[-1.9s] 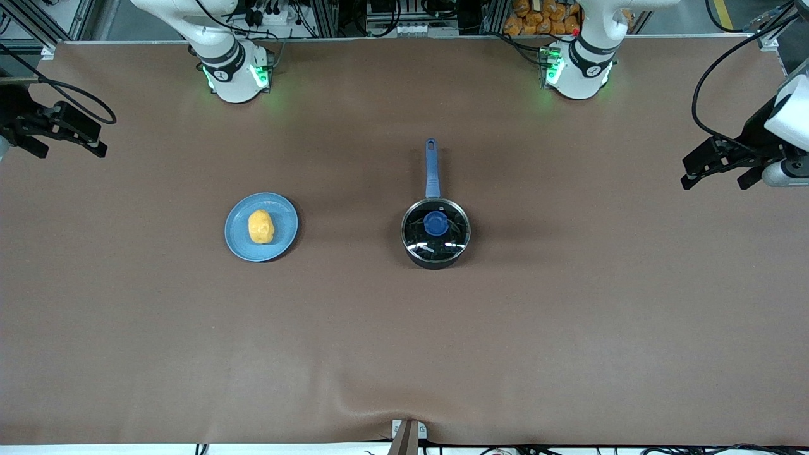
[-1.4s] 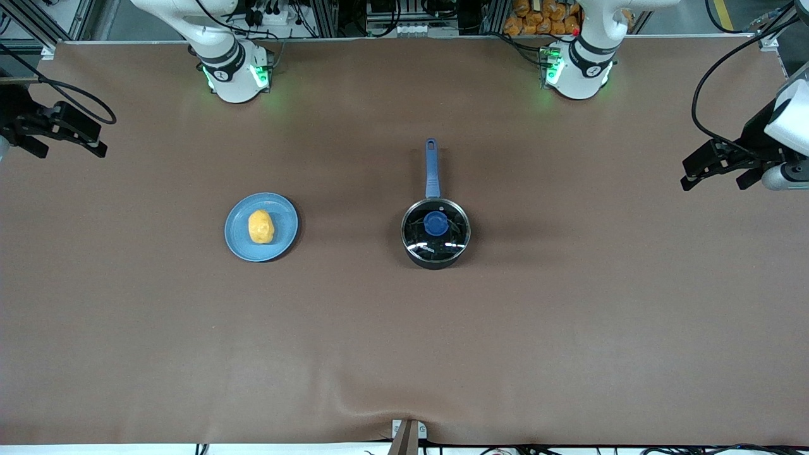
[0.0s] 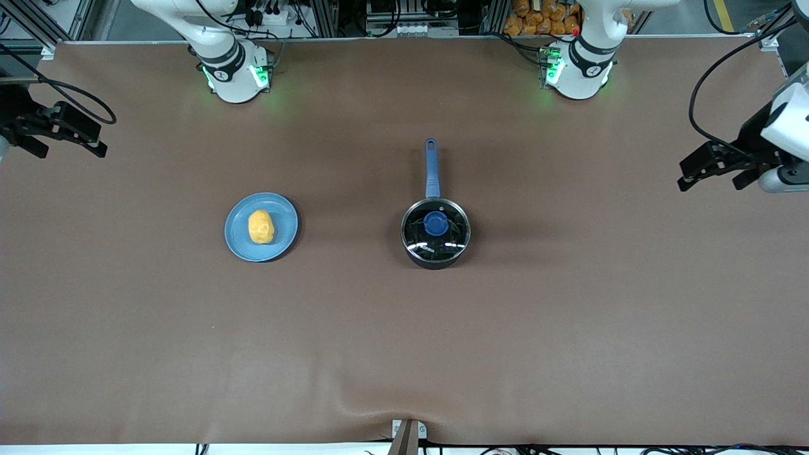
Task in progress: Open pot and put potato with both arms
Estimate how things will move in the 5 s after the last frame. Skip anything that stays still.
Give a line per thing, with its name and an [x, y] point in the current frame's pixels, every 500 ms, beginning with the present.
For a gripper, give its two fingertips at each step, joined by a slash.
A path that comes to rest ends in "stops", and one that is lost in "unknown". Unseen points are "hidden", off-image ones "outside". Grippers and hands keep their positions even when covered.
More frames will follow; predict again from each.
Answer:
glass lid with blue knob: [436, 230] [436, 230] [436, 230] [436, 230] [436, 230] [436, 230] [441, 231] [471, 234] [531, 234] [581, 235] [572, 240]
robot's left gripper: [682, 188]/[732, 185] [532, 195]/[574, 189] [438, 220]/[474, 209] [422, 223]/[457, 214] [424, 227]/[458, 218] [421, 228]/[454, 219] [426, 230]/[447, 224] [460, 232]/[483, 224] [568, 221]/[593, 215] [577, 231]/[598, 228] [566, 236]/[586, 234]
robot's right gripper: [49, 153]/[103, 153] [49, 153]/[104, 153] [49, 153]/[103, 153] [49, 153]/[103, 153] [49, 153]/[103, 153] [50, 154]/[104, 153] [50, 154]/[104, 153] [49, 156]/[104, 155] [99, 197]/[147, 194] [171, 220]/[211, 218] [224, 230]/[258, 228]

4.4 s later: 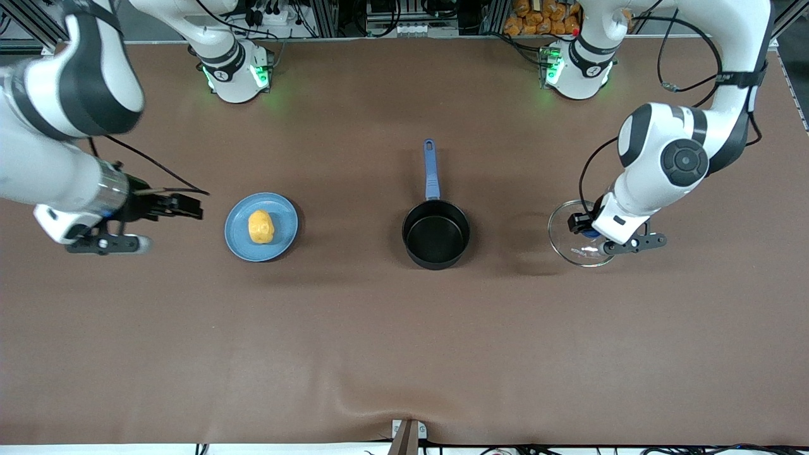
yellow potato: [260, 227] [260, 227] [260, 227] [260, 227] [260, 227] [260, 231] [294, 237] [373, 237] [422, 234] [436, 229] [439, 229]
robot's left gripper: [576, 230]/[599, 226] [567, 237]/[588, 234] [564, 235]/[585, 233] [561, 236]/[591, 233] [583, 234]/[618, 230] [630, 201]/[673, 195] [661, 176]/[711, 171] [670, 177]/[721, 171] [675, 176]/[726, 169] [672, 173]/[723, 167] [653, 170]/[705, 167]
robot's right gripper: [159, 216]/[200, 215] [220, 231]/[255, 229] [237, 224]/[269, 222] [243, 227]/[274, 225] [247, 227]/[273, 226] [249, 230]/[269, 228] [263, 237]/[286, 236] [374, 238]/[398, 239] [417, 235]/[440, 235] [425, 228]/[447, 228] [429, 230]/[450, 229]

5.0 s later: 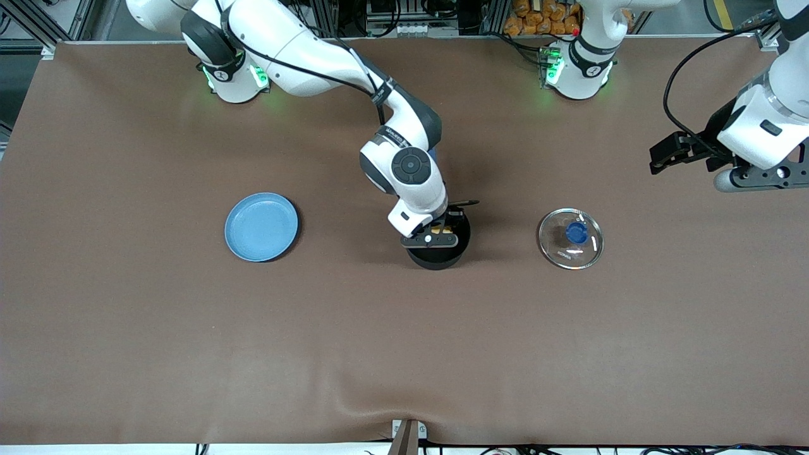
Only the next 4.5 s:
robot's left gripper: [654, 170]/[706, 167] [656, 170]/[708, 167] [657, 170]/[709, 167] [665, 172]/[718, 172] stops
robot's right gripper: [429, 229]/[450, 228] [427, 231]/[449, 230] [425, 232]/[459, 231] [412, 232]/[451, 234] [301, 252]/[342, 266] [208, 230]/[250, 246] [120, 197]/[172, 205] [47, 174]/[103, 180] [75, 161]/[128, 166] [48, 153]/[100, 157]

